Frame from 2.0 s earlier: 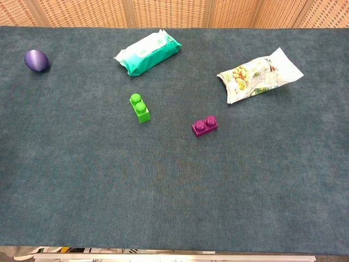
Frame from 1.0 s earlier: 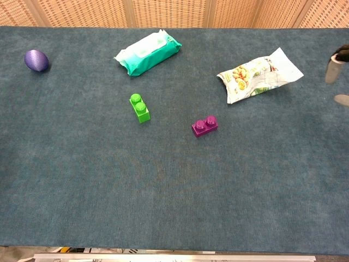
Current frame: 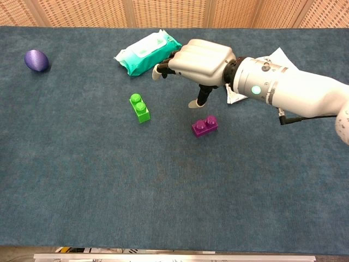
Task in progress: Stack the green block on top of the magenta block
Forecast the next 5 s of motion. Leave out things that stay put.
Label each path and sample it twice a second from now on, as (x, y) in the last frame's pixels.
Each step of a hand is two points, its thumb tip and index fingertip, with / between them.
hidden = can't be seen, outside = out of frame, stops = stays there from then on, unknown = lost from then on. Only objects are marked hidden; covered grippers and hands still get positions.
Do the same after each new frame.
green block: (140, 108) (140, 108) (140, 108) (144, 108) (155, 110) (158, 111) (158, 111) (157, 113) (156, 115) stops
white robot hand: (190, 105)/(155, 78) (170, 109)/(135, 86) (159, 114)/(124, 93) (167, 114)/(131, 96) (177, 112)/(142, 95) (184, 112)/(149, 94) (186, 115)/(153, 95) (181, 122)/(150, 100) (173, 125)/(142, 104) (170, 126)/(139, 105) (168, 122)/(140, 103)

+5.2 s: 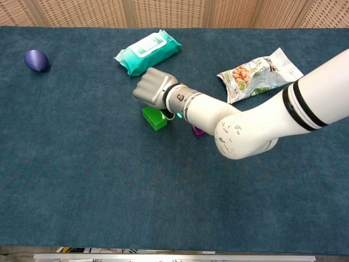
green block: (156, 116) (156, 116) (156, 116) (157, 110) (162, 100) (171, 90) (177, 89) (178, 93) (177, 97) (176, 100) (176, 102)
white robot hand: (168, 118)/(142, 100) (172, 116)/(145, 101) (172, 118)/(150, 103) (171, 112)/(150, 97) (176, 101)/(153, 86) (187, 87)/(166, 67) (192, 81)/(173, 56) (194, 84)/(166, 61) (193, 89)/(163, 67) (190, 92)/(160, 66) (192, 93)/(163, 64)

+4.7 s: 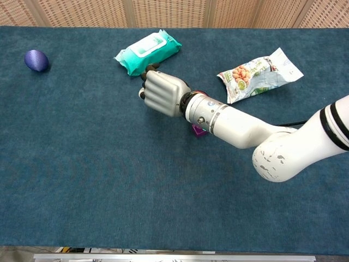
green block: (176, 102) (176, 102) (176, 102) (174, 102) (171, 104) (170, 104) (172, 105) (170, 100) (181, 97) (198, 110) (207, 113)
white robot hand: (188, 93)/(159, 65) (195, 93)/(166, 63) (194, 108)/(170, 83) (187, 115)/(164, 90) (177, 121)/(153, 99) (181, 112)/(159, 94) (181, 111)/(162, 95) (182, 106)/(163, 91) (195, 100)/(174, 86) (213, 111)/(191, 98) (222, 116)/(201, 101)

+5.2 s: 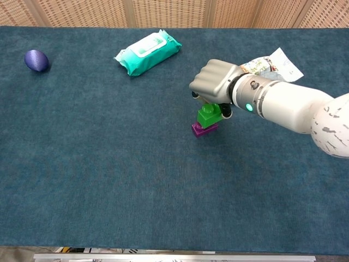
green block: (211, 114) (213, 119) (210, 118) (210, 118) (210, 121) (211, 124) (212, 126) (213, 128) (212, 129) (214, 129) (215, 130)
magenta block: (204, 126) (204, 126) (205, 127) (207, 127) (208, 130) (210, 131) (210, 131) (211, 133) (211, 134) stops
white robot hand: (225, 117)/(204, 103) (227, 124)/(207, 108) (223, 123)/(204, 107) (224, 123)/(204, 108) (224, 126)/(203, 110) (225, 128)/(204, 113) (225, 130)/(204, 115) (226, 132)/(204, 118) (225, 134)/(204, 120) (228, 130)/(202, 110) (240, 108)/(202, 69)

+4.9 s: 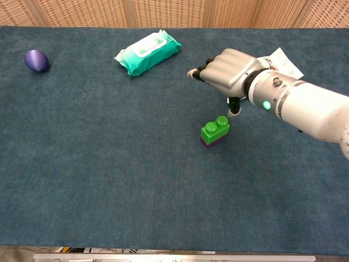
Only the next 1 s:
white robot hand: (231, 115)/(189, 76) (276, 81)/(251, 40) outside

